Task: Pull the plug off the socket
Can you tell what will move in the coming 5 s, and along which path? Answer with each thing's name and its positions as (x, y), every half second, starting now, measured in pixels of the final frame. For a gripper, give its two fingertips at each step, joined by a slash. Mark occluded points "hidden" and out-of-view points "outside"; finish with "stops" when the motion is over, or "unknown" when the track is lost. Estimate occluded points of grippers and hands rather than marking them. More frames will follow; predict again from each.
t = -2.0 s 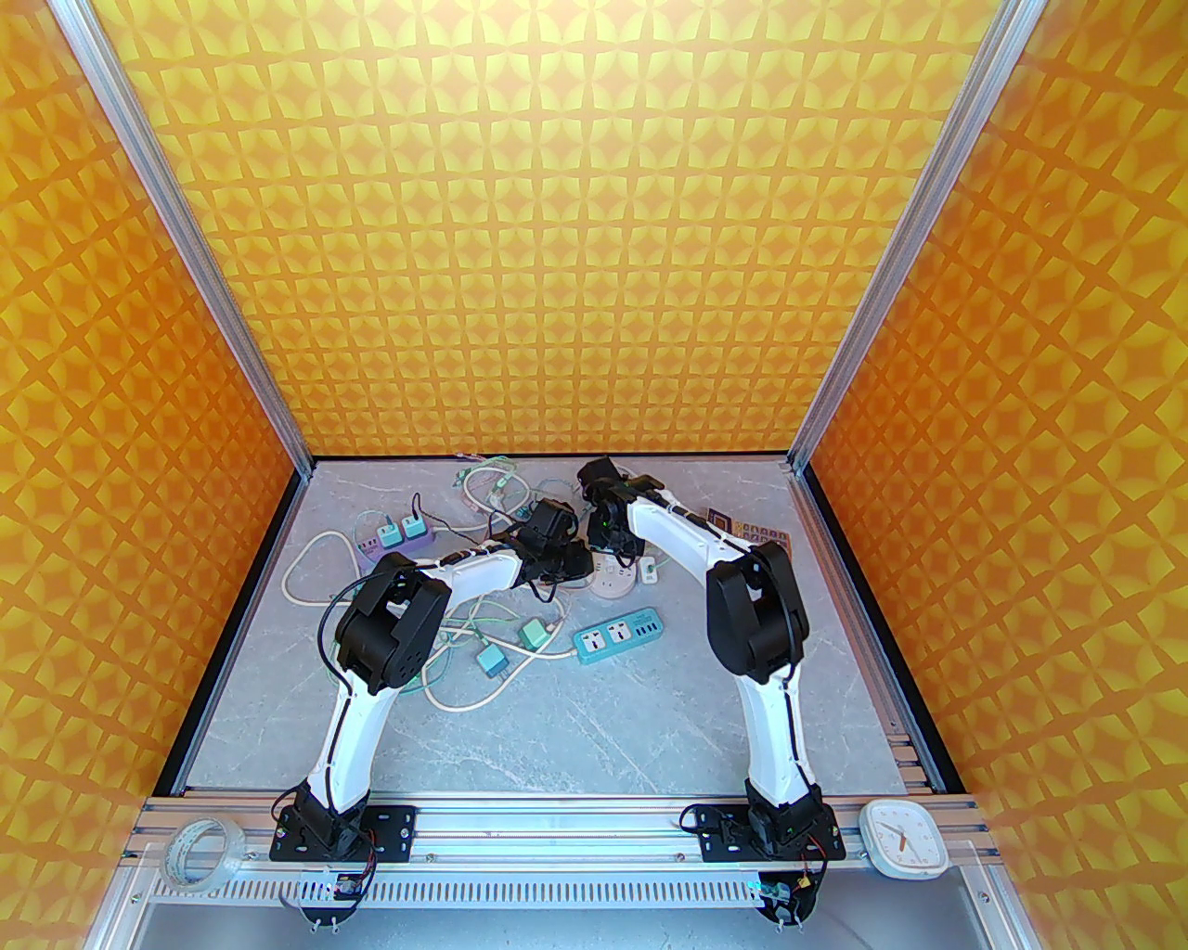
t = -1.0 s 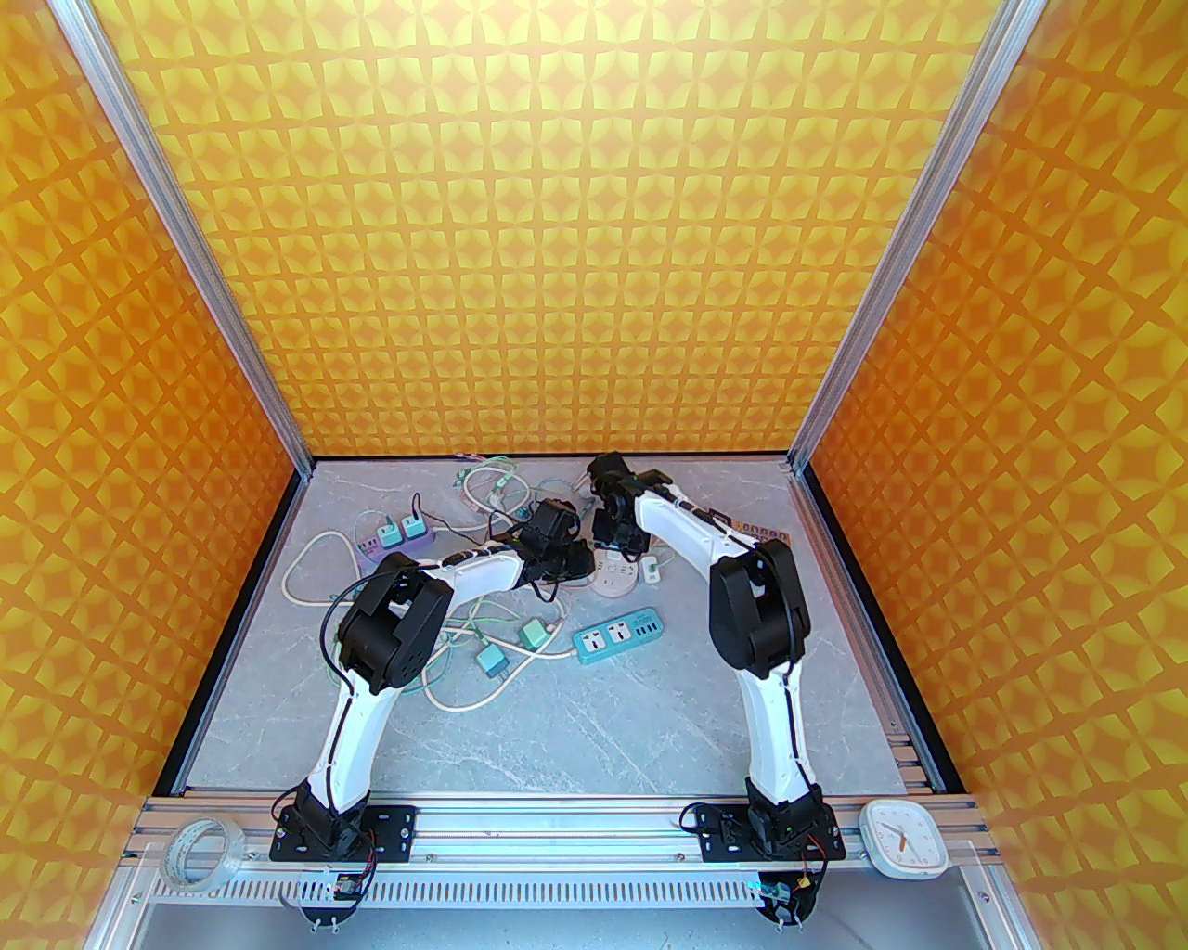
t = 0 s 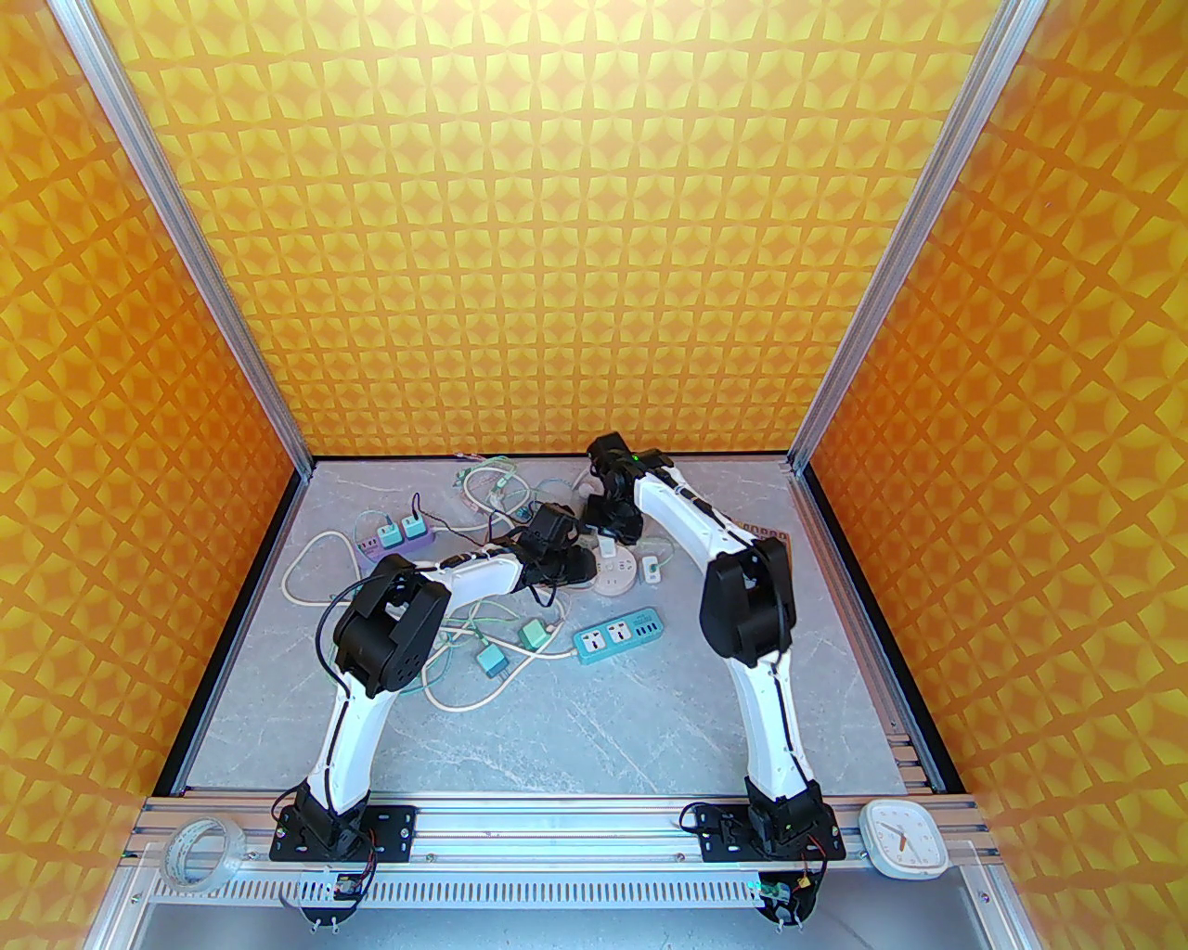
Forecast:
round pink socket: (613, 570) (607, 573) (606, 573) (606, 573) (603, 573) (586, 576) (578, 574) (574, 572) (569, 571) (562, 570) (553, 570)
left gripper: (594, 559)/(592, 575) (583, 590)/(583, 601) (586, 577)/(596, 585) (589, 564)/(609, 568) (592, 553)/(618, 555) (580, 554)/(603, 559) (574, 552)/(597, 557) (569, 548)/(591, 555) (564, 547)/(586, 554) (558, 546)/(581, 553) (548, 547)/(570, 555)
right gripper: (583, 520)/(605, 532) (575, 505)/(574, 525) (597, 527)/(594, 546) (619, 550)/(615, 567) (637, 568)/(631, 584) (617, 560)/(613, 575) (598, 564)/(600, 582) (592, 563)/(593, 577) (588, 561)/(588, 574) (582, 559)/(582, 572) (575, 559)/(574, 573)

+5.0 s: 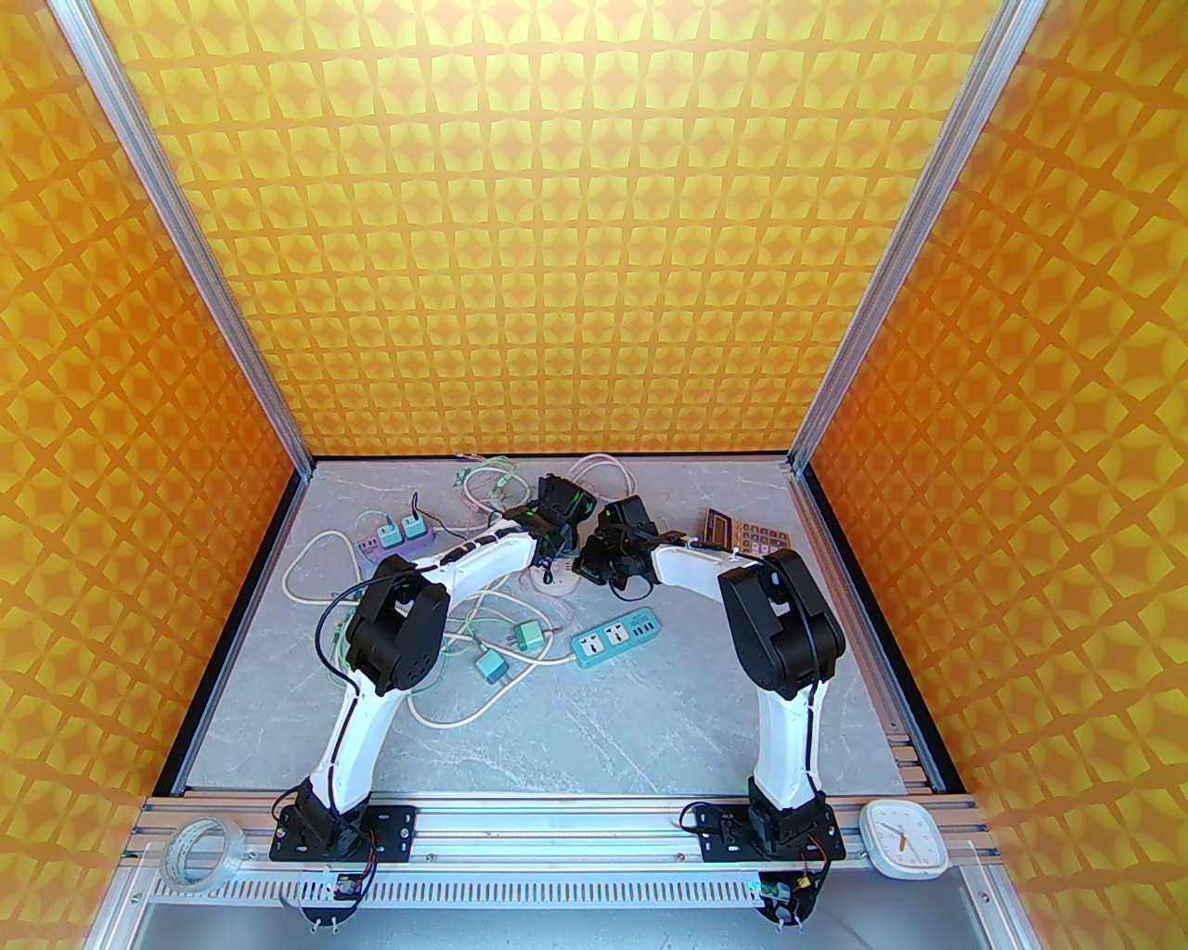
left gripper: (548, 547)/(570, 555) (559, 557)/(581, 564) (559, 557)/(581, 564) (557, 553)/(580, 560) (551, 553)/(574, 561) (550, 554)/(572, 561) (554, 556)/(576, 563) (559, 561)/(581, 569) (563, 566)/(585, 574) (561, 564)/(583, 572) (555, 560)/(578, 567)

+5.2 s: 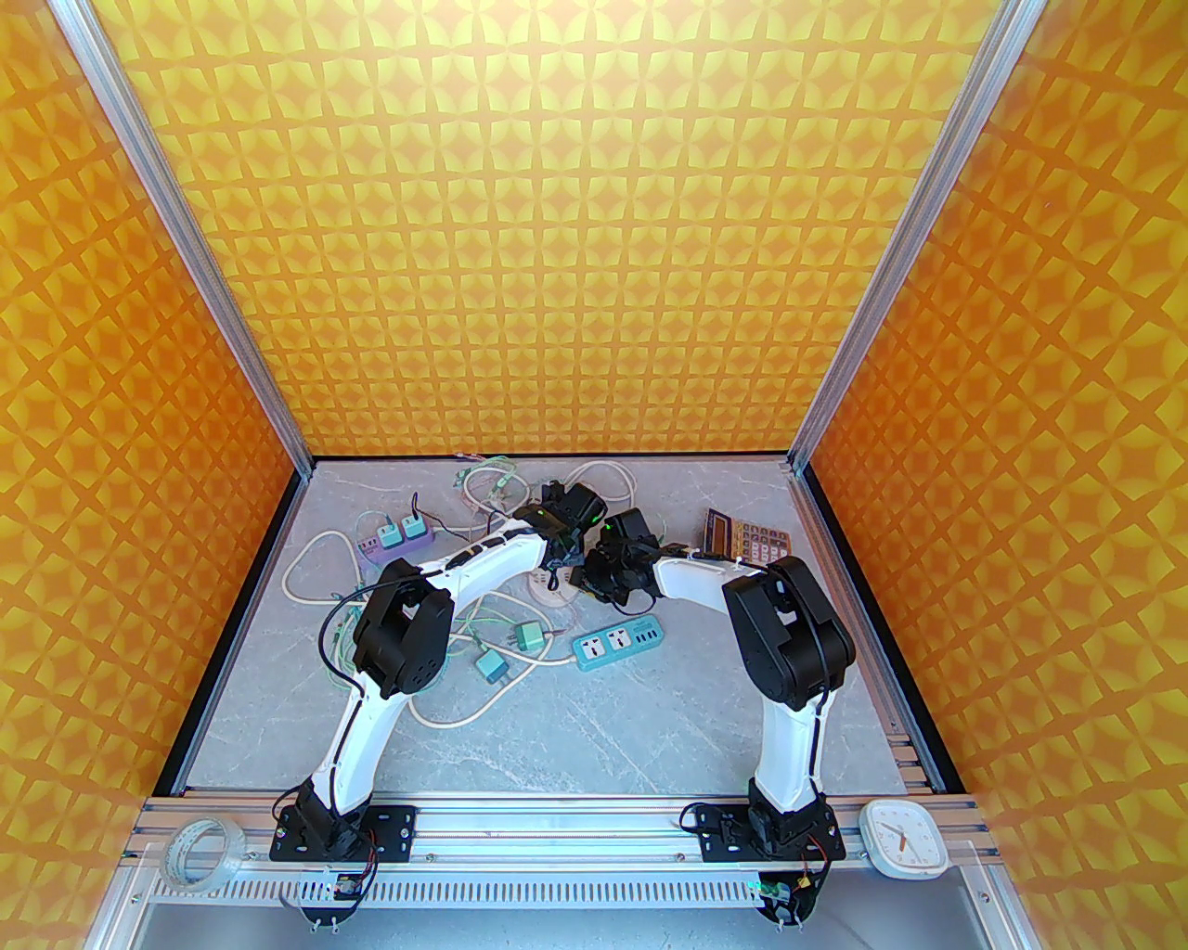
round pink socket: (553, 583) (562, 585) (572, 587) (579, 588) (577, 586) stops
left gripper: (553, 559)/(575, 566) (562, 561)/(584, 567) (570, 563)/(593, 569) (577, 564)/(600, 570) (577, 562)/(600, 568) (575, 562)/(598, 568) (576, 560)/(598, 565) (577, 557)/(599, 563) (577, 555)/(600, 560) (569, 553)/(591, 558) (561, 551)/(583, 557)

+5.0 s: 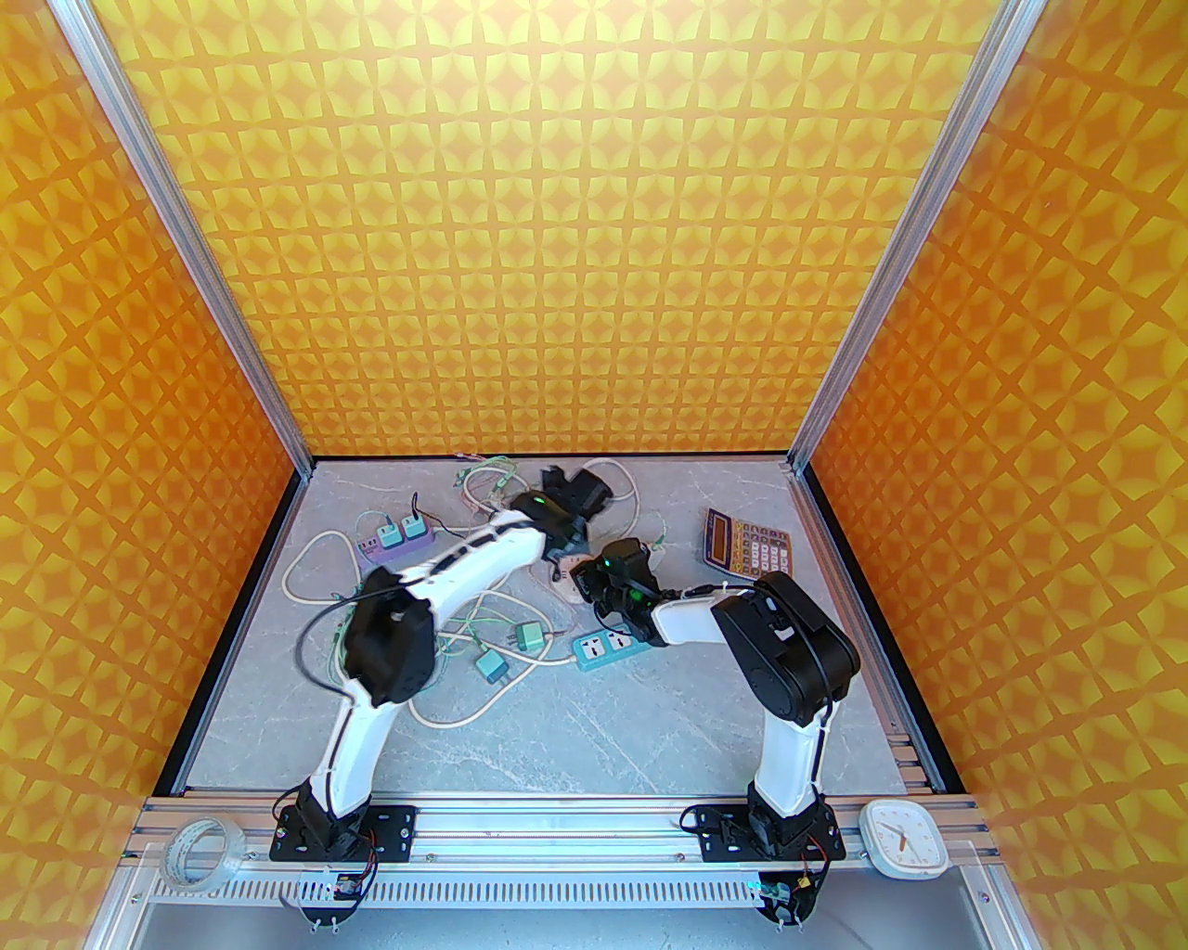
white plug: hidden (531, 564) hidden hidden hidden (633, 592) (633, 592) hidden hidden hidden hidden
left gripper: (561, 551)/(583, 557) (531, 558)/(554, 562) (552, 561)/(567, 568) (605, 563)/(608, 575) (643, 563)/(640, 581) (659, 561)/(657, 585) (574, 531)/(571, 554) (460, 520)/(460, 542) (375, 482)/(386, 503) (375, 482)/(388, 499) (395, 515)/(380, 558)
right gripper: (581, 562)/(572, 577) (598, 522)/(588, 540) (629, 520)/(618, 539) (670, 542)/(659, 563) (694, 559)/(683, 581) (693, 568)/(681, 590) (655, 562)/(648, 584) (585, 560)/(581, 584) (559, 559)/(557, 583) (549, 547)/(548, 572) (540, 550)/(538, 575)

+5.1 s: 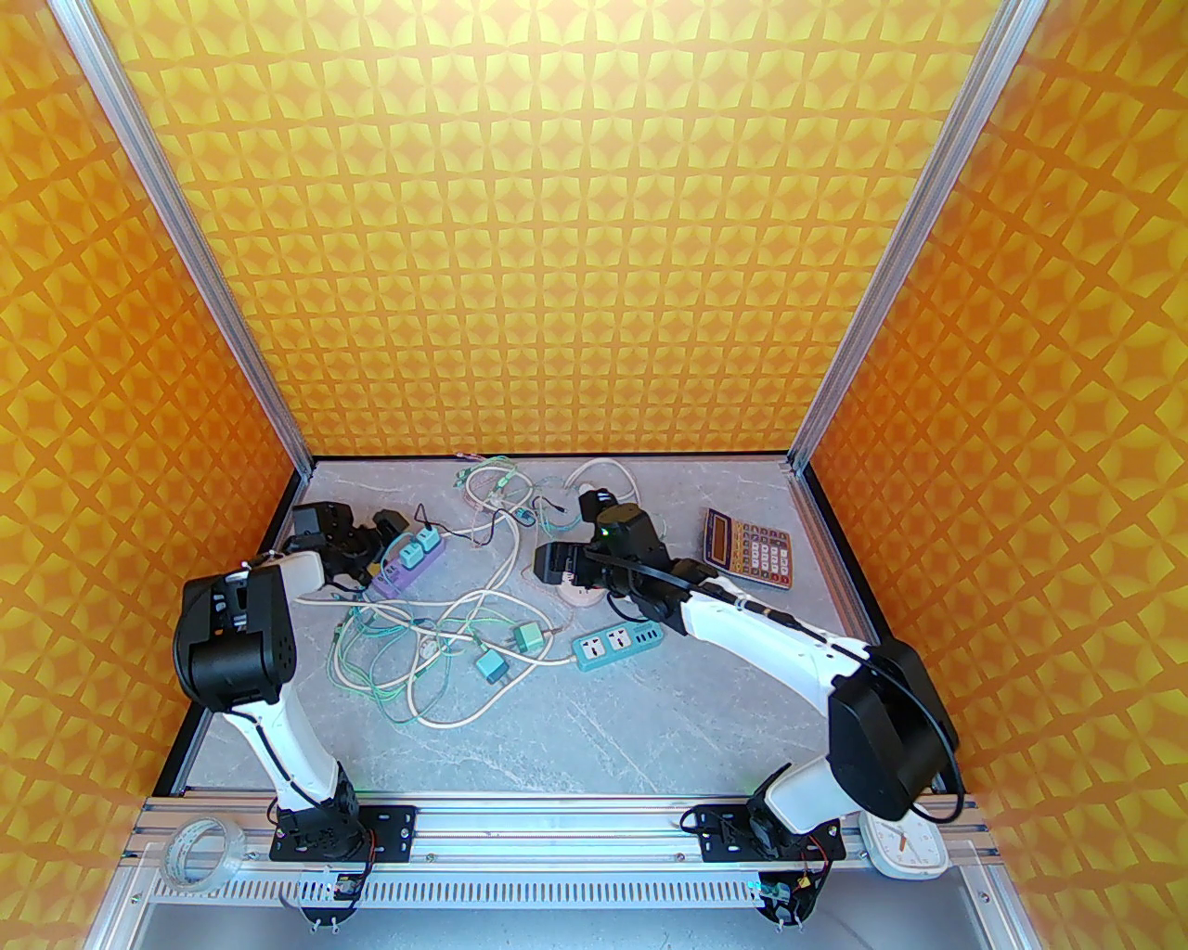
purple power strip with teal plugs: (408, 564) (417, 566) (418, 566) (418, 566) (418, 566) (419, 566) (419, 566) (419, 567) (422, 569) (431, 572) (445, 576)
left gripper: (399, 521)/(379, 570) (387, 499)/(398, 517) (401, 513)/(407, 532) (438, 560)/(436, 581) (440, 553)/(433, 575) (434, 545)/(425, 570) (438, 536)/(428, 559) (439, 542)/(430, 564) (440, 548)/(431, 571) (447, 552)/(437, 576) (460, 556)/(449, 580)
right gripper: (538, 551)/(537, 575) (524, 555)/(523, 579) (521, 557)/(520, 581) (518, 560)/(518, 584) (518, 560)/(518, 584) (518, 566)/(518, 590) (505, 560)/(505, 584) (466, 530)/(466, 550) (450, 519)/(448, 538) (456, 524)/(454, 542) (464, 528)/(462, 545)

